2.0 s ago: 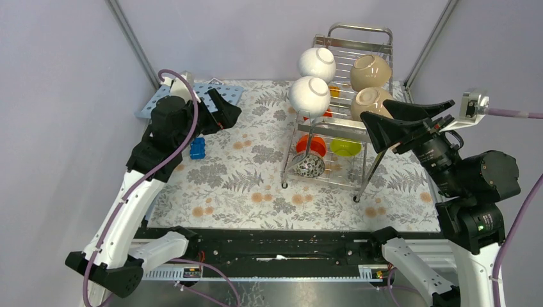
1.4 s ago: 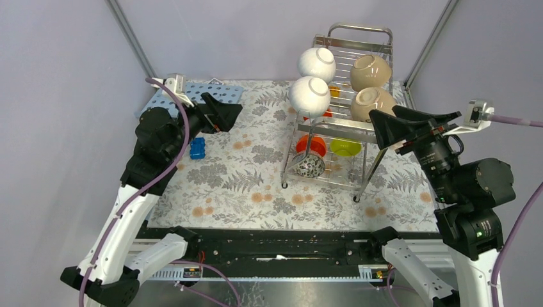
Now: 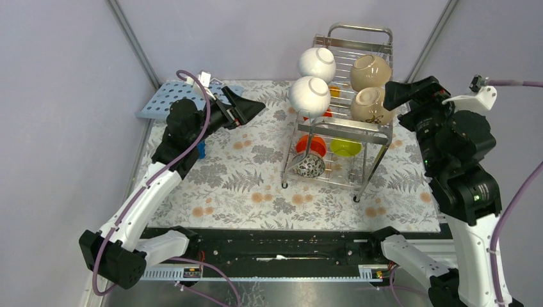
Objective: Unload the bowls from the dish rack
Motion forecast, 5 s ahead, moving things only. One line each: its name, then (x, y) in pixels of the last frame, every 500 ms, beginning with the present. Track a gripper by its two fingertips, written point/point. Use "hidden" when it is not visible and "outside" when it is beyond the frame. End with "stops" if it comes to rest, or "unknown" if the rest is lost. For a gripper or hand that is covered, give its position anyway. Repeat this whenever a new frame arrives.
robot's left gripper: (250, 108)/(263, 103) (248, 111)/(262, 104) (264, 99)/(270, 89) (285, 97)/(284, 89) (293, 100)/(291, 92) (298, 97)/(294, 92) (300, 97)/(297, 92) (303, 96)/(299, 92) (304, 93)/(303, 91) (307, 90)/(306, 89) (307, 85)/(307, 84)
robot's right gripper: (388, 82)/(411, 98) (389, 46)/(412, 64) (354, 65)/(372, 74) (336, 83)/(350, 86) (330, 85)/(344, 87) (328, 87)/(342, 90) (327, 90)/(341, 92) (326, 92)/(340, 94) stops

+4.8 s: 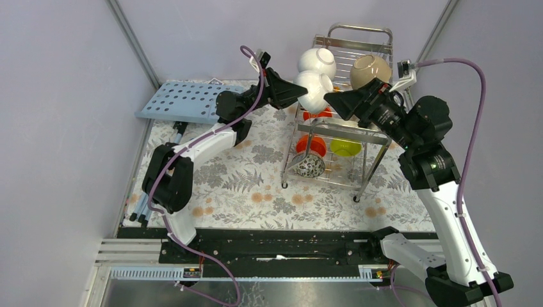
white bowl: (313, 91) (314, 85) (306, 78) (280, 90) (243, 115) (217, 135) (214, 139) (227, 155) (244, 182) (254, 209) (259, 227)
robot's left gripper: (307, 88)/(306, 87) (308, 80)/(307, 79) (303, 73)/(302, 72) (288, 79)/(288, 79) (240, 120)/(241, 121) (231, 145)/(232, 146) (231, 162)/(232, 163) (236, 173)/(237, 174) (255, 200)/(256, 202) (249, 226)/(248, 227) (249, 238)/(249, 239)
robot's right gripper: (326, 94)/(340, 97) (326, 96)/(339, 97) (330, 100)/(342, 95) (336, 102)/(347, 96) (312, 84)/(325, 78) (257, 124)/(284, 113) (269, 143)/(297, 131) (286, 176)/(310, 161) (291, 196)/(314, 183) (289, 202)/(312, 190) (272, 215)/(289, 203)

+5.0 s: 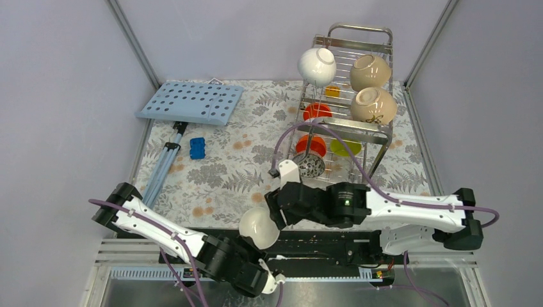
white bowl: (260, 228) (263, 233) (263, 235) (268, 235) (280, 228) (289, 223) (289, 219) (285, 218) (282, 217) stops
robot's left gripper: (250, 239)/(249, 240) (253, 244)/(252, 245) (253, 246)/(252, 247) (262, 235)/(252, 256) (263, 224)/(260, 254) (264, 211)/(276, 243) (263, 183)/(288, 188) (253, 201)/(275, 196) (259, 206)/(278, 205) (262, 208)/(267, 208) (262, 210)/(268, 210)
robot's right gripper: (271, 216)/(287, 204) (270, 219)/(280, 212) (275, 224)/(278, 221) (279, 222)/(279, 222) (293, 217)/(293, 217) (306, 214)/(306, 214) (305, 211)/(305, 211) (301, 210)/(301, 210) stops

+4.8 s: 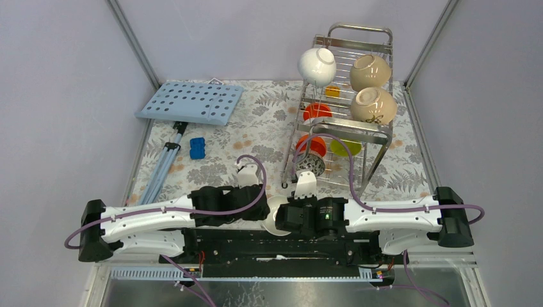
white bowl: (279, 215) (279, 215) (278, 215) (277, 215) (271, 189) (265, 163) (261, 137) (267, 116) stops
robot's left gripper: (261, 209)/(269, 209) (262, 211)/(264, 212) (259, 211)/(266, 211) (260, 212)/(265, 213) (261, 212)/(262, 212) (256, 187)/(256, 187) (245, 142)/(245, 142) (255, 124)/(255, 124) (252, 123)/(252, 123) (253, 124)/(254, 124) (252, 127)/(260, 122)
robot's right gripper: (297, 209)/(297, 209) (296, 209)/(296, 209) (297, 208)/(297, 208) (296, 208)/(296, 208) (294, 208)/(295, 207) (285, 210)/(307, 202) (293, 227)/(310, 214) (292, 230)/(308, 217) (291, 227)/(307, 214) (293, 222)/(310, 211) (294, 222)/(311, 211)

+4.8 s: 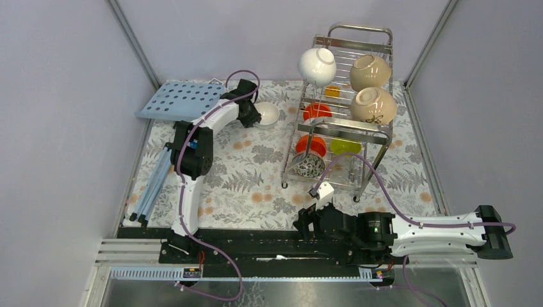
robot's left gripper: (253, 125)/(258, 122) (249, 120)/(264, 110) (244, 98)/(258, 88) (254, 73)/(264, 64) (282, 67)/(284, 55) (292, 63)/(291, 52) (299, 63)/(297, 52) (304, 63)/(302, 54) (307, 60)/(305, 54) (313, 59)/(312, 57) (316, 57)/(316, 55)
robot's right gripper: (294, 222)/(311, 211) (295, 220)/(313, 208) (268, 226)/(281, 205) (270, 105)/(297, 91) (309, 67)/(334, 69) (318, 52)/(341, 59) (318, 51)/(339, 59) stops

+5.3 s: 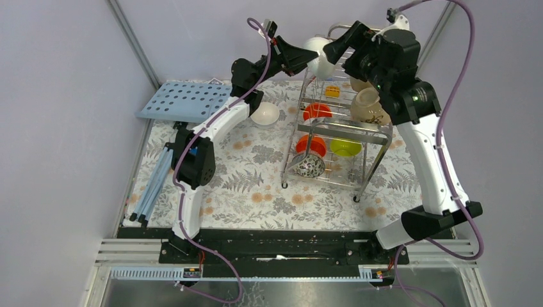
white bowl: (320, 57) (321, 53) (293, 66) (259, 100) (232, 151) (226, 165) (231, 175) (265, 201) (275, 231) (279, 246) (283, 248)
robot's left gripper: (317, 52)/(316, 51) (316, 46)/(315, 45) (278, 36)/(277, 36) (263, 106)/(263, 107) (242, 162)/(243, 163) (237, 174)/(238, 174) (240, 187)/(241, 188) (267, 216)/(268, 217) (278, 255)/(279, 256) (271, 263)/(271, 264) (269, 252)/(268, 253)
robot's right gripper: (325, 47)/(346, 59) (337, 56)/(356, 65) (341, 83)/(356, 83) (336, 120)/(343, 108) (315, 114)/(322, 102) (257, 155)/(273, 140) (277, 194)/(294, 179) (297, 211)/(314, 201) (305, 215)/(323, 208) (300, 223)/(318, 214) (297, 229)/(314, 219)

